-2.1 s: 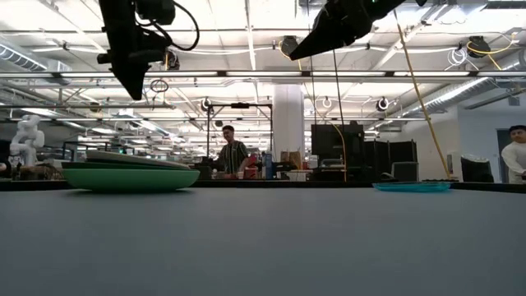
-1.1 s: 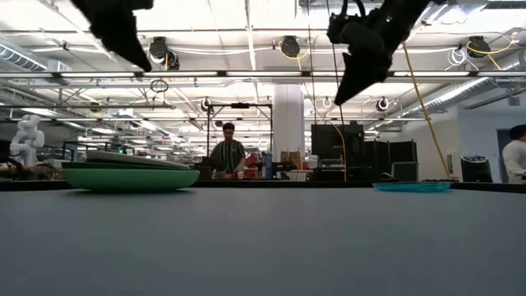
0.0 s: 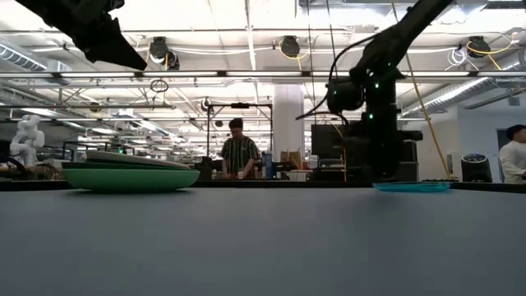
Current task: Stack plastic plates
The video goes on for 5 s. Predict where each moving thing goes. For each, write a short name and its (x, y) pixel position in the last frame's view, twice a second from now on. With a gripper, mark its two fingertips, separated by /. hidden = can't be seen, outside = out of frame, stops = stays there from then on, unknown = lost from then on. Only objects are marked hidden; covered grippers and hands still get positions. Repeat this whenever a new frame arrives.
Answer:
translucent blue plastic plate: (412, 187) (412, 187) (325, 164) (239, 141) (164, 128) (152, 148) (157, 156) (159, 158) hidden hidden hidden
robot's left gripper: (146, 68)/(147, 66) (145, 69)/(146, 67) (146, 68)/(146, 67) (147, 67)/(147, 65) (149, 54)/(150, 52) (142, 44)/(142, 41) (141, 47)/(141, 44) (137, 54)/(137, 52) (135, 58)/(135, 56) (118, 44)/(116, 41) (121, 50)/(120, 47)
robot's right gripper: (378, 180)/(387, 178) (382, 192)/(389, 189) (359, 170)/(359, 170) (228, 102)/(228, 102) (164, 121)/(164, 120) (154, 117)/(156, 114) (162, 122)/(166, 120) (225, 154)/(228, 152) (205, 151)/(207, 150) (221, 148)/(221, 147) (311, 87)/(311, 87)

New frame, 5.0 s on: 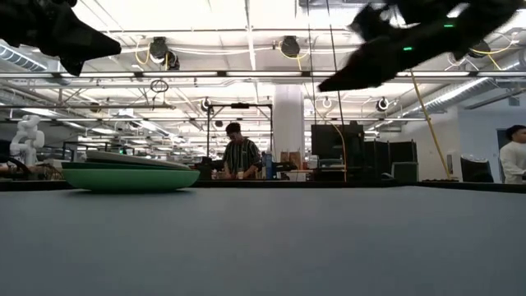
robot's left gripper: (121, 50)/(120, 47) (122, 52)/(121, 48) (125, 64)/(123, 61) (129, 96)/(128, 93) stops
robot's right gripper: (311, 87)/(311, 87) (384, 65)/(384, 65) (400, 87)/(400, 87) (395, 99)/(395, 99) stops

